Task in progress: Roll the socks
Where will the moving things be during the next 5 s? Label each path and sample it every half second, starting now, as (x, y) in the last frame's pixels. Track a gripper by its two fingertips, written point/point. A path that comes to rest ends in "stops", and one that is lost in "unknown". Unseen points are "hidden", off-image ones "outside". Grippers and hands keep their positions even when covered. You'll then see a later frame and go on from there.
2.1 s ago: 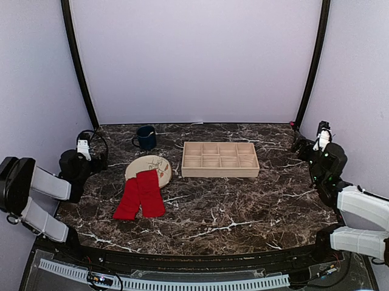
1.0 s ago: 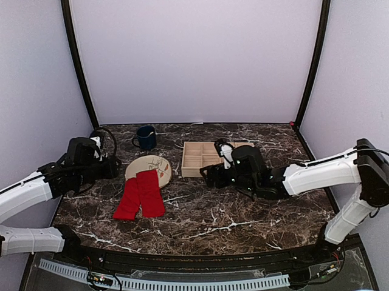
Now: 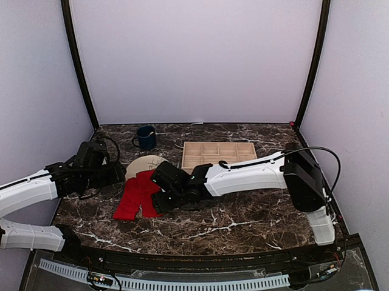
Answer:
robot's left gripper: (113, 174)/(126, 170) (115, 175)/(128, 170) (116, 175)/(128, 171) (116, 177)/(128, 172) (116, 179)/(128, 175) (118, 181)/(130, 177) (113, 179)/(125, 173) (111, 180)/(122, 174) stops
robot's right gripper: (153, 206)/(170, 200) (153, 212)/(168, 207) (153, 211)/(165, 208) (161, 212)/(161, 212) (176, 217)/(176, 217) (150, 217)/(160, 208) (152, 221)/(160, 212) (154, 217)/(160, 209) (153, 219)/(159, 207) (149, 221)/(153, 211) (152, 213)/(152, 213)

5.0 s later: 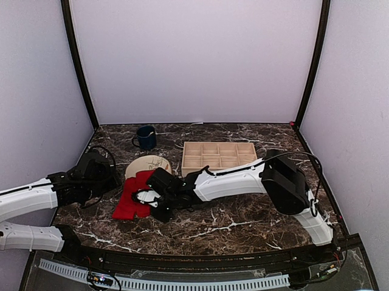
red sock: (147, 194) (160, 198) (176, 204) (183, 210) (179, 212) (180, 211) (179, 216) stops
robot's left gripper: (109, 180)/(121, 174) (112, 179)/(124, 174) (139, 183)/(150, 182) (167, 193)/(178, 196) (166, 195)/(176, 198) (159, 194)/(170, 196) (163, 203)/(171, 206) (153, 201)/(155, 202) (129, 205)/(151, 203) (130, 204)/(149, 202) (130, 205)/(146, 202)
robot's right gripper: (152, 214)/(152, 213) (174, 216)/(174, 216) (190, 223)/(190, 223) (197, 234)/(197, 234) (177, 231)/(178, 231) (178, 224)/(180, 224) (178, 221)/(180, 221) (178, 234)/(183, 229) (181, 247)/(185, 237) (175, 244)/(178, 234) (174, 246)/(176, 240)

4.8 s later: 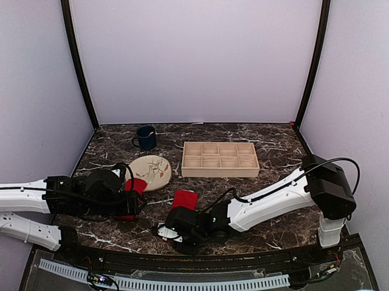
red sock: (179, 217) (180, 218) (179, 213) (183, 211) (185, 210) (186, 210) (187, 210) (187, 211) (187, 212) (187, 215) (186, 215)
robot's left gripper: (130, 204)/(147, 202) (130, 205)/(146, 202) (133, 207)/(150, 207) (147, 210)/(164, 215) (163, 215)/(174, 221) (170, 221)/(177, 227) (172, 226)/(177, 233) (177, 229)/(180, 233) (179, 233)/(180, 234) (183, 242)/(183, 243) (181, 239)/(181, 239)
robot's right gripper: (174, 247)/(176, 237) (174, 245)/(174, 245) (178, 237)/(178, 237) (186, 234)/(186, 234) (186, 228)/(186, 228) (188, 229)/(188, 229) (189, 230)/(189, 230) (189, 230)/(189, 230) (191, 232)/(191, 232) (195, 233)/(197, 233) (198, 229)/(201, 228)

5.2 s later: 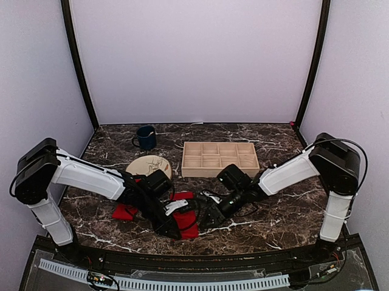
robot's left gripper: (180, 238)/(180, 238) (180, 245)/(180, 245) (181, 242)/(181, 243) (182, 241)/(183, 242) (182, 241)/(182, 241) (182, 241)/(182, 241) (181, 241)/(181, 241) (180, 235)/(181, 236) (174, 229)/(177, 231) (170, 215)/(174, 217) (161, 204)/(166, 207)
robot's right gripper: (200, 227)/(203, 226) (207, 225)/(211, 222) (208, 234)/(211, 228) (197, 246)/(199, 237) (195, 246)/(196, 236) (194, 245)/(194, 236) (192, 243)/(192, 238) (191, 237)/(191, 237) (191, 235)/(191, 235) stops

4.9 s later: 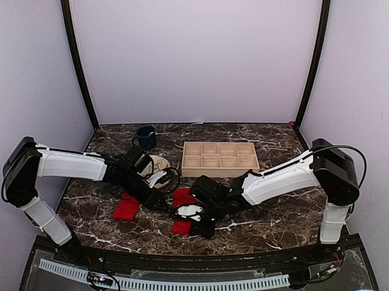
red sock: (183, 211) (184, 212) (185, 214) (187, 215) stops
robot's left gripper: (163, 207)/(168, 210) (161, 202)/(166, 206) (166, 212)/(170, 217) (172, 225)/(175, 233) (178, 233)/(179, 242) (180, 233)/(181, 241) (182, 234)/(182, 241) (182, 238)/(182, 245) (183, 234)/(183, 240) (185, 240)/(185, 241) (186, 241)/(186, 241)

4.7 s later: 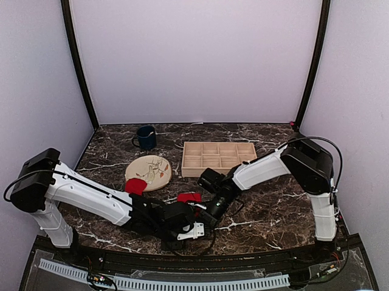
robot's right gripper: (195, 238)/(196, 238) (195, 234)/(197, 234) (199, 233)/(201, 233) (205, 230)/(208, 229) (213, 221)/(216, 220) (215, 220)/(218, 215) (205, 242)/(208, 233) (193, 243)/(195, 232) (195, 244)/(196, 235) (196, 237)/(196, 233) (195, 236)/(195, 236)

